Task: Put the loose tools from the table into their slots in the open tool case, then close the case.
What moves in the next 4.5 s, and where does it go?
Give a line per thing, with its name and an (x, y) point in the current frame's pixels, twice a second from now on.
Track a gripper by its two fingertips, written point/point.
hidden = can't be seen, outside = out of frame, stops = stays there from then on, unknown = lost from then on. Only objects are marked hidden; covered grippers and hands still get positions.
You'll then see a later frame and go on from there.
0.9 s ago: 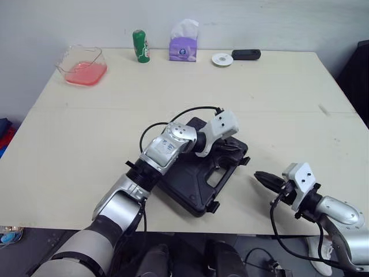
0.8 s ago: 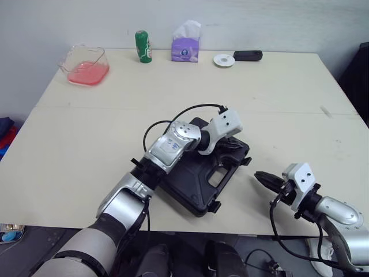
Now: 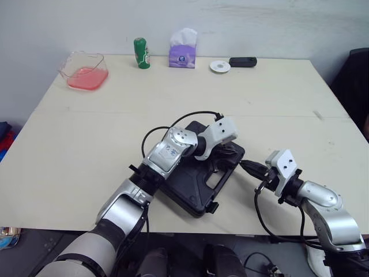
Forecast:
black plastic tool case: (195, 168) (190, 168) (185, 170) (190, 169) (194, 168) (198, 168) (194, 169) (191, 168) (191, 165) (190, 163)
left gripper: (236, 153)/(236, 151) (230, 152)/(229, 150) (225, 154)/(225, 151) (219, 168)/(219, 165) (214, 182)/(214, 180) (208, 197)/(209, 194) (204, 196)/(205, 194) (193, 191)/(194, 188) (170, 178)/(171, 173) (157, 170)/(157, 164)
right gripper: (239, 163)/(241, 160) (235, 160)/(237, 158) (230, 160)/(232, 157) (225, 179)/(226, 175) (219, 197)/(221, 194) (214, 216)/(215, 212) (209, 213)/(209, 209) (212, 207)/(213, 203) (230, 194)/(231, 190) (241, 186)/(242, 182)

